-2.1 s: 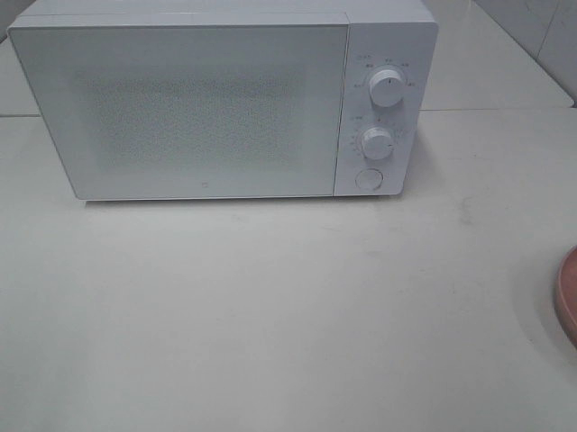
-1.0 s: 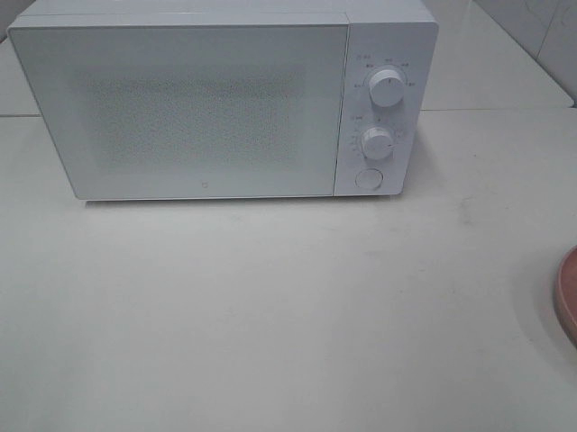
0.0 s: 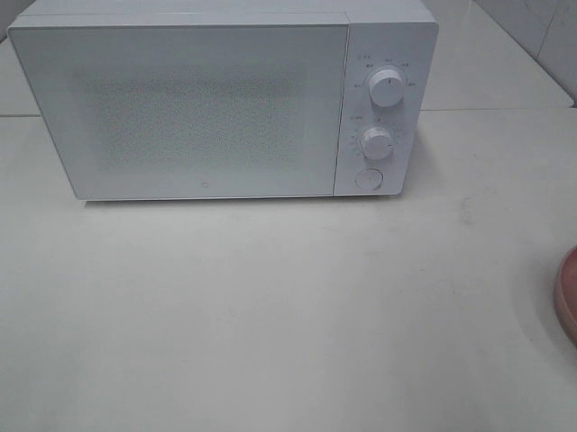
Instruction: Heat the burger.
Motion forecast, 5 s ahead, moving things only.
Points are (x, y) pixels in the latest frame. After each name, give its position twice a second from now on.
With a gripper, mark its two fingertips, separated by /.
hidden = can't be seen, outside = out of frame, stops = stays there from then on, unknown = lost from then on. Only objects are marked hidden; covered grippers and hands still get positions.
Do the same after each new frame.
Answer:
black robot gripper: outside outside outside outside (503, 110)/(575, 128) (445, 149)/(550, 162) (430, 186)/(532, 189) (408, 191)/(514, 191) (385, 182)/(482, 182) (399, 188)/(461, 193) (413, 195)/(439, 204)

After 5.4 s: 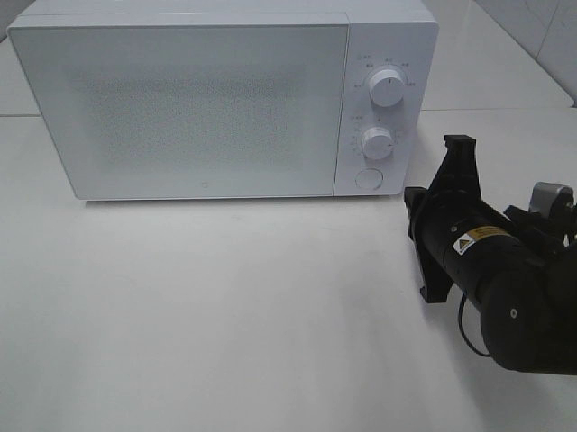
white microwave door: (189, 112) (189, 112) (189, 112) (189, 112) (189, 112) (189, 112) (189, 112) (189, 112) (180, 136) (154, 176) (129, 196)
black robot gripper: (424, 200)/(422, 212) (408, 200)/(406, 211) (385, 195)/(384, 203) (379, 180)/(379, 187) (372, 178)/(372, 185) (373, 179)/(373, 185) (371, 178)/(371, 184) (368, 177)/(368, 183) (366, 175)/(366, 181) (367, 174)/(367, 180) (372, 171)/(372, 176)

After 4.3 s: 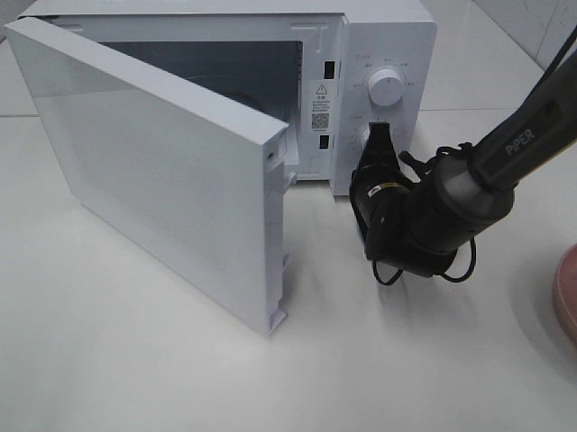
white microwave door: (164, 167) (139, 188) (129, 196) stops
black robot gripper: (365, 175)/(365, 181) (370, 172)/(370, 178) (373, 177)/(373, 183) (393, 183)/(395, 187) (469, 203)/(474, 206) (550, 252)/(575, 254) (546, 274)/(575, 267) (542, 297)/(575, 280) (537, 320)/(575, 293) (528, 337)/(575, 306) (526, 347)/(574, 315)

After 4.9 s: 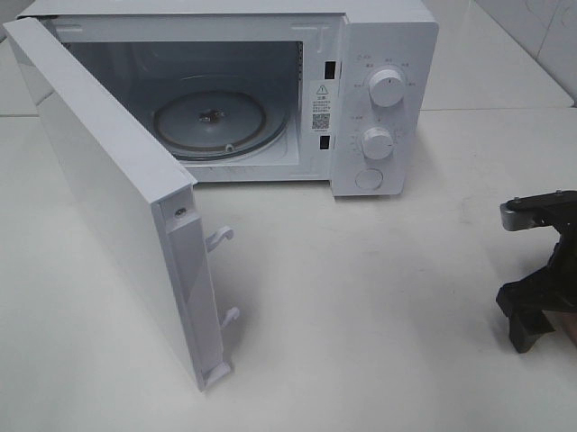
pink plate: (569, 295) hidden hidden hidden hidden hidden (566, 243) (535, 248) (503, 253) (471, 256) (435, 249)
burger: hidden hidden hidden hidden hidden hidden hidden hidden hidden (457, 197) (411, 188)
black robot gripper: (522, 348)/(573, 315) (543, 343)/(575, 314) (564, 337)/(575, 313) (573, 330)/(575, 309) (575, 312)/(575, 293) (575, 301)/(575, 282) (575, 293)/(575, 273) (564, 273)/(564, 252) (552, 254)/(553, 232) (533, 238)/(534, 215) (486, 229)/(485, 208)

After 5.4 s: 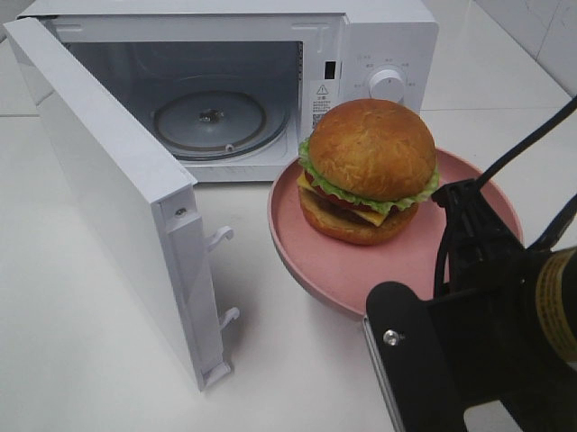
pink plate: (395, 231) (373, 210) (382, 213) (374, 224) (337, 212) (295, 190) (262, 170) (232, 151) (218, 139) (216, 125) (216, 116)
burger: (367, 171) (344, 153) (351, 165) (343, 180) (308, 172) (268, 151) (236, 135) (208, 118) (197, 104) (198, 93) (201, 85)
black robot gripper: (448, 210)/(446, 189) (433, 178)/(431, 159) (445, 177)/(444, 159) (437, 183)/(435, 166) (394, 170)/(393, 153) (345, 147)/(343, 131) (302, 127)/(301, 112) (268, 110)/(266, 95) (250, 100)/(248, 86) (243, 91)/(241, 78) (239, 87)/(237, 75)

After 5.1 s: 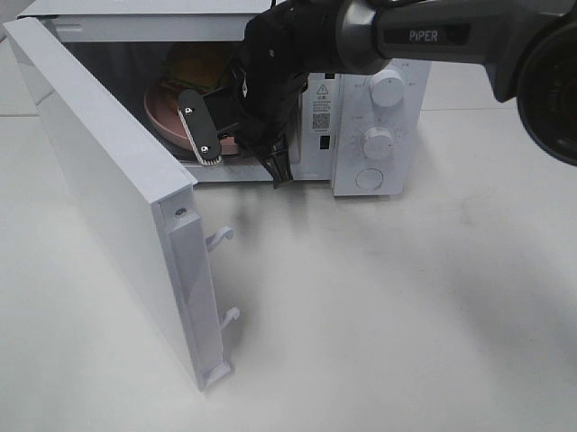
black robot gripper: (238, 86)/(236, 75) (237, 87)/(235, 74) (237, 97)/(234, 68) (255, 107)/(254, 69) (276, 116)/(278, 68) (313, 123)/(320, 64) (359, 134)/(377, 68) (442, 152)/(476, 71) outside outside outside

